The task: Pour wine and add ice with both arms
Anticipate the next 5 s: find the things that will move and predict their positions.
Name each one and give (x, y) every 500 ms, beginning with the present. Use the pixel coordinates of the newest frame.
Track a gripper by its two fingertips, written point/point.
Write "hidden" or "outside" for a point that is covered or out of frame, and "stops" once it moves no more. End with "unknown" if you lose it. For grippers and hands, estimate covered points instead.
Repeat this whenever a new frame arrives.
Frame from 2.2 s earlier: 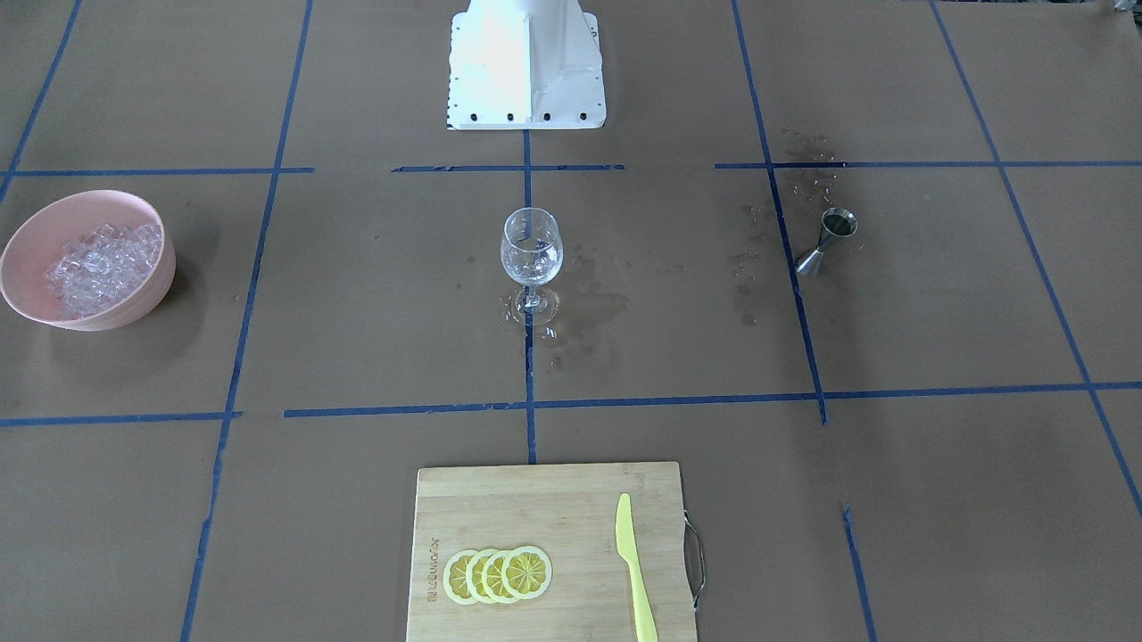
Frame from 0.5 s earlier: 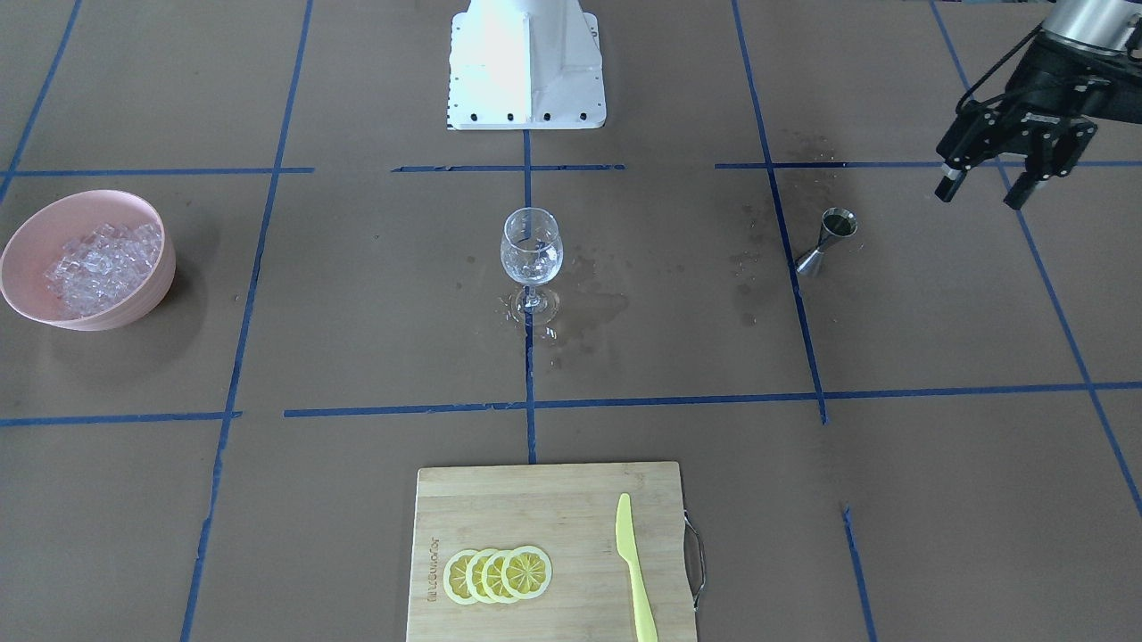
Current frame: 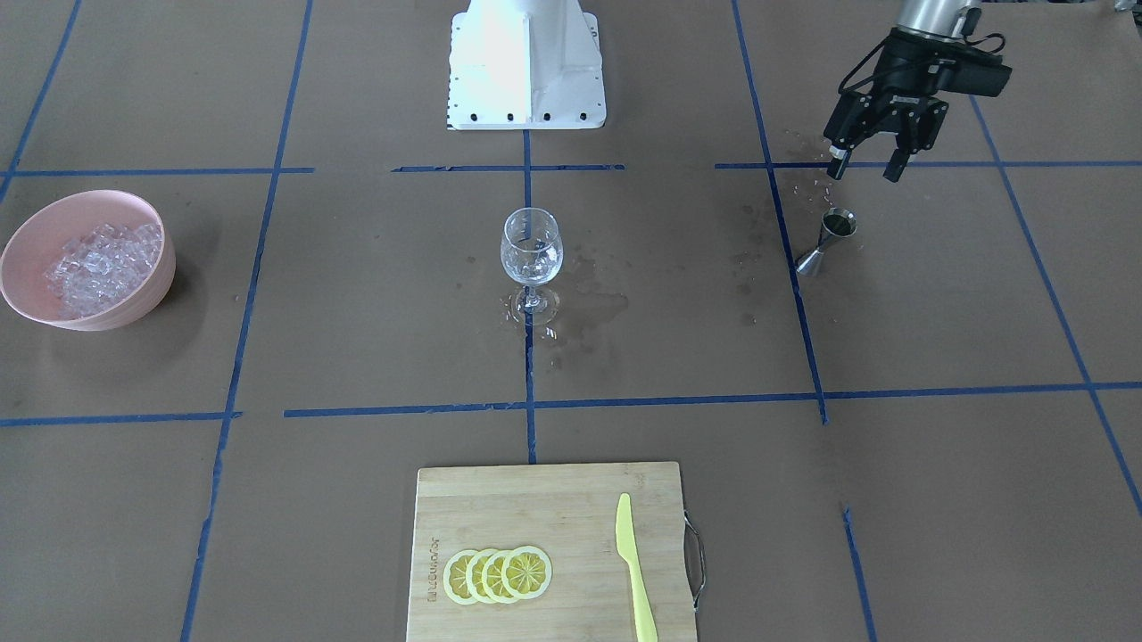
robot's left gripper: (894, 180)/(841, 177) (859, 186)/(807, 187) (863, 217)/(809, 220) (878, 237)/(823, 243) (864, 245)/(811, 250) (855, 245)/(805, 249) (847, 250)/(811, 253) (841, 254)/(813, 257) (835, 256)/(816, 257) (829, 251)/(817, 251) (832, 245)/(819, 246)

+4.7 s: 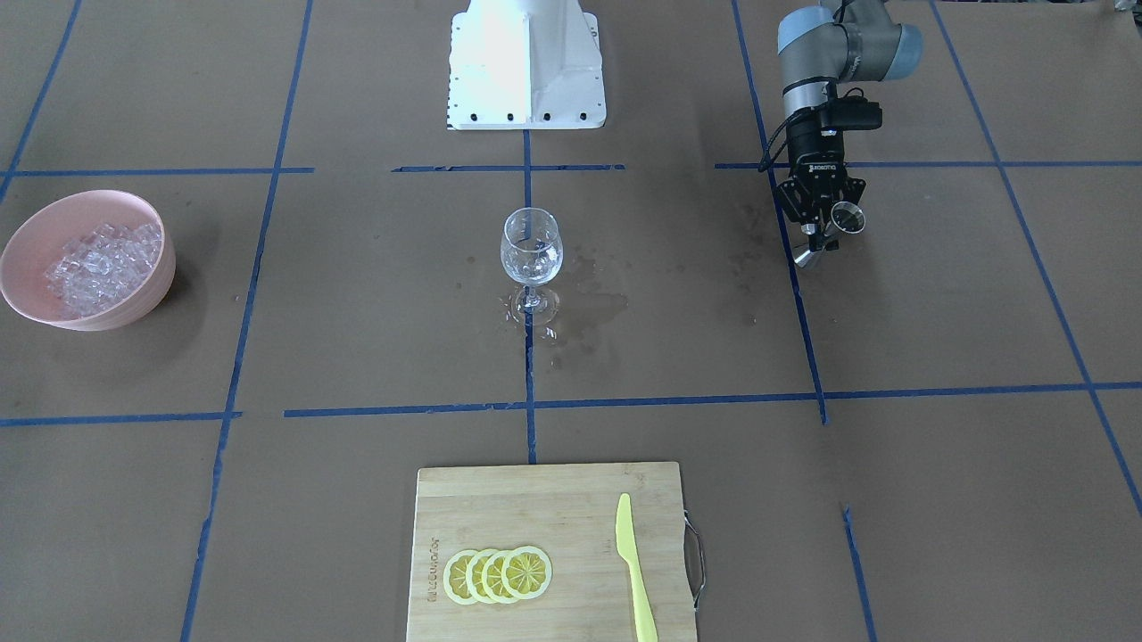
steel jigger: (830, 234) (825, 224) (807, 217) (769, 210) (730, 202) (708, 184) (681, 184) (654, 184) (627, 184) (616, 189) (604, 193)
robot's left gripper: (832, 250)/(818, 250) (829, 241)/(816, 242) (814, 235)/(800, 235) (769, 232)/(754, 232) (733, 225)/(718, 223) (713, 206)/(696, 204) (707, 197)/(689, 196) (681, 202)/(662, 201) (640, 207)/(622, 206) (613, 211)/(597, 209) (607, 217)/(591, 216)
robot's right gripper: outside outside outside outside outside outside outside outside outside outside (7, 239)/outside

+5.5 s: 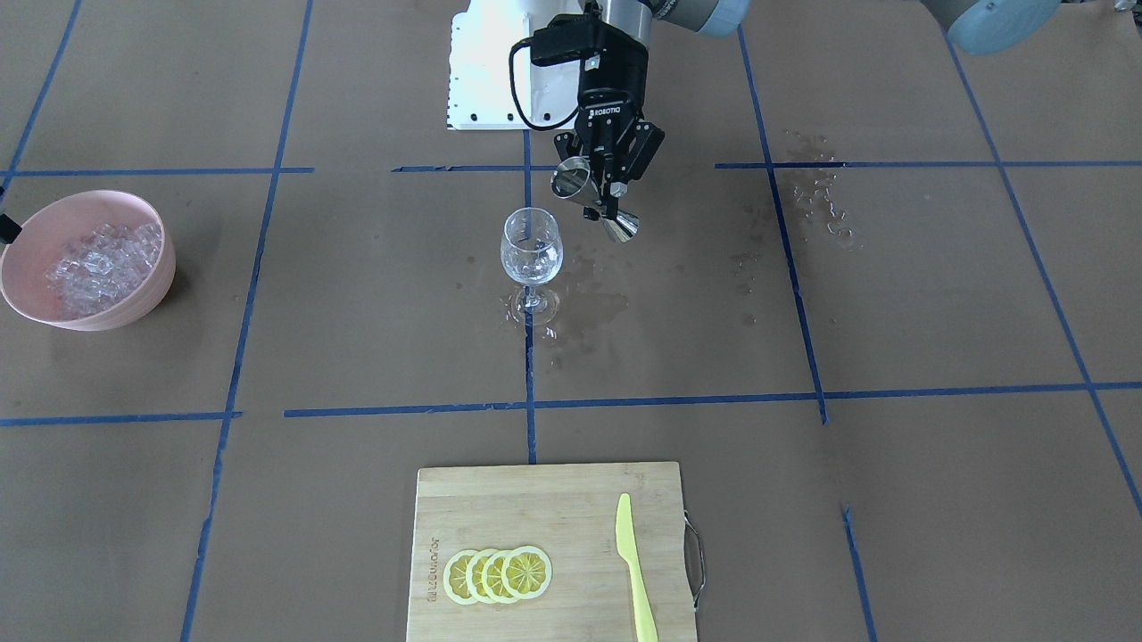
steel jigger: (592, 198) (595, 203) (597, 206) (599, 208) (594, 205) (586, 200) (578, 195) (619, 202) (660, 211) (702, 219) (782, 204)
robot's left gripper: (609, 218)/(595, 219) (613, 221)/(602, 223) (613, 224)/(604, 227) (614, 223)/(607, 228) (615, 223)/(611, 228) (598, 214)/(597, 220) (588, 207)/(586, 213) (591, 204)/(585, 209) (614, 212)/(605, 217) (713, 233)/(702, 237) (848, 216)/(833, 221)
robot's right gripper: (14, 240)/outside (18, 238)/outside (25, 235)/outside (34, 237)/outside (48, 239)/outside (52, 239)/outside (50, 239)/outside (50, 239)/outside (51, 239)/outside (49, 241)/outside (42, 249)/outside

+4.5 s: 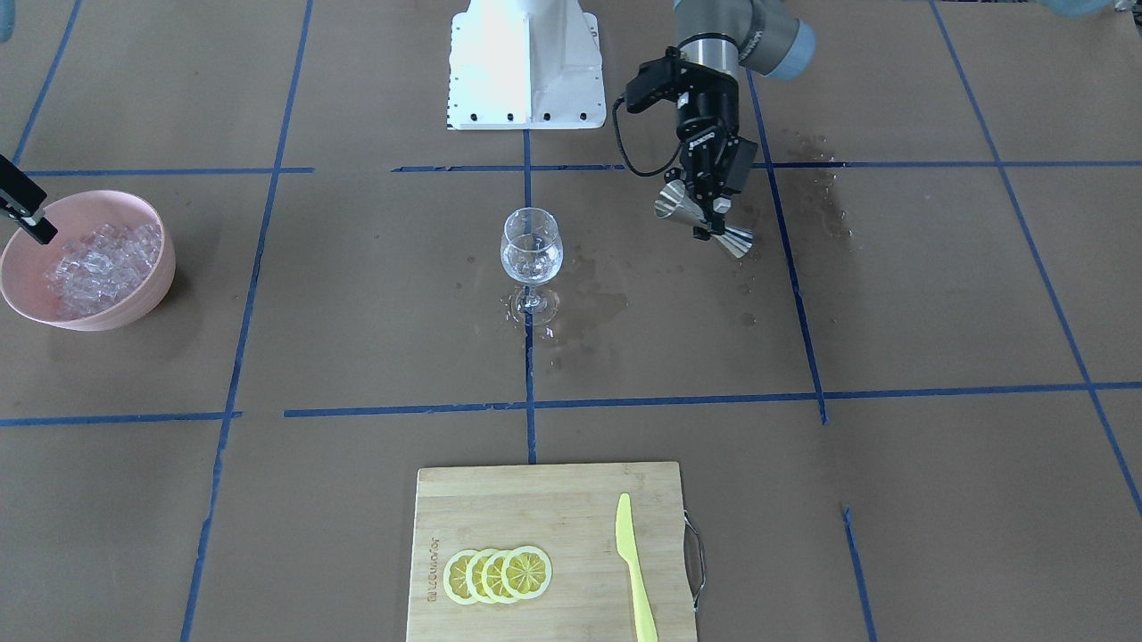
steel jigger: (703, 219) (785, 203) (868, 187) (885, 185) (887, 186) (888, 188) (888, 189) (887, 193) (876, 207) (864, 220) (854, 232)
clear ice cube: (77, 250) (77, 250) (77, 250) (77, 250) (77, 249) (75, 248) (74, 247) (72, 245) (65, 236) (58, 227) (52, 219)
robot's left gripper: (717, 234)/(706, 238) (851, 216)/(836, 220) (893, 200)/(876, 204) (903, 197)/(885, 202) (904, 199)/(886, 204) (904, 200)/(886, 205) (903, 201)/(885, 205) (901, 209)/(883, 213) (900, 230)/(883, 231) (884, 237)/(868, 236) (855, 250)/(841, 248)
robot's right gripper: (49, 241)/outside (41, 249)/outside (75, 264)/(5, 263) (117, 268)/(48, 267) (129, 267)/(64, 267) (117, 269)/(80, 269) (106, 266)/(84, 266) (92, 251)/(69, 251) (84, 243)/(62, 243) (74, 236)/(53, 237) (76, 226)/(54, 228)

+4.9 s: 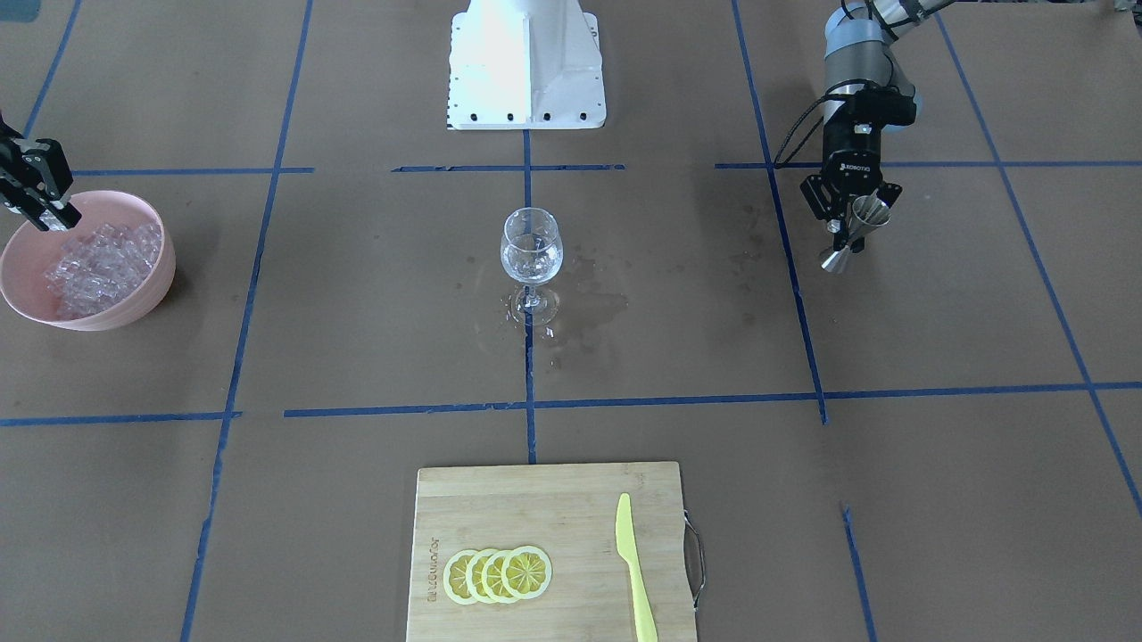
steel jigger: (855, 232) (852, 234) (849, 236) (843, 239) (838, 244) (833, 251) stops
clear ice cube: (52, 219) (55, 216) (60, 212) (68, 210) (74, 209) (76, 208) (93, 206) (100, 204) (105, 200) (159, 181) (242, 179)
robot's left gripper: (857, 250)/(843, 248) (852, 252)/(837, 250) (851, 255)/(837, 253) (842, 257)/(828, 256) (842, 258)/(826, 256) (853, 257)/(815, 253) (855, 251)/(794, 242) (857, 250)/(798, 240) (868, 233)/(808, 219) (887, 211)/(830, 193) (878, 185)/(826, 163)
robot's right gripper: (75, 226)/(53, 228) (81, 221)/(59, 224) (85, 217)/(63, 221) (92, 217)/(71, 221) (94, 216)/(72, 220) (97, 215)/(75, 220) (114, 212)/(94, 217) (119, 210)/(99, 215) (123, 207)/(102, 212) (176, 186)/(158, 194) (268, 162)/(250, 172)

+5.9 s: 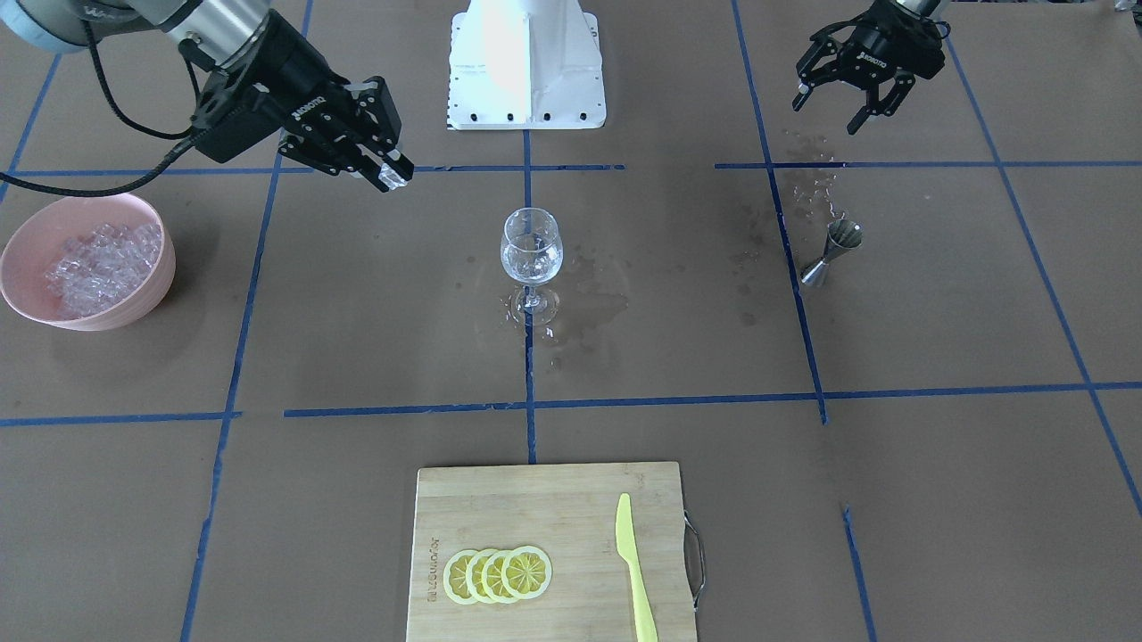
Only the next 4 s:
clear ice cube: (393, 177) (453, 181) (493, 195) (515, 203) (523, 206) (527, 217) (529, 233) (531, 249) (532, 255)
robot's left gripper: (847, 131)/(796, 109) (840, 124)/(790, 102) (839, 110)/(789, 87) (841, 95)/(789, 72) (856, 108)/(801, 87) (920, 156)/(855, 136) (1033, 213)/(954, 195) outside/(1102, 248) outside
robot's right gripper: (414, 179)/(394, 189) (475, 185)/(455, 193) (514, 197)/(494, 205) (542, 212)/(521, 219) (546, 211)/(525, 218) (554, 204)/(509, 220) (517, 207)/(448, 228) (385, 262)/(307, 279) (165, 286)/(73, 305)

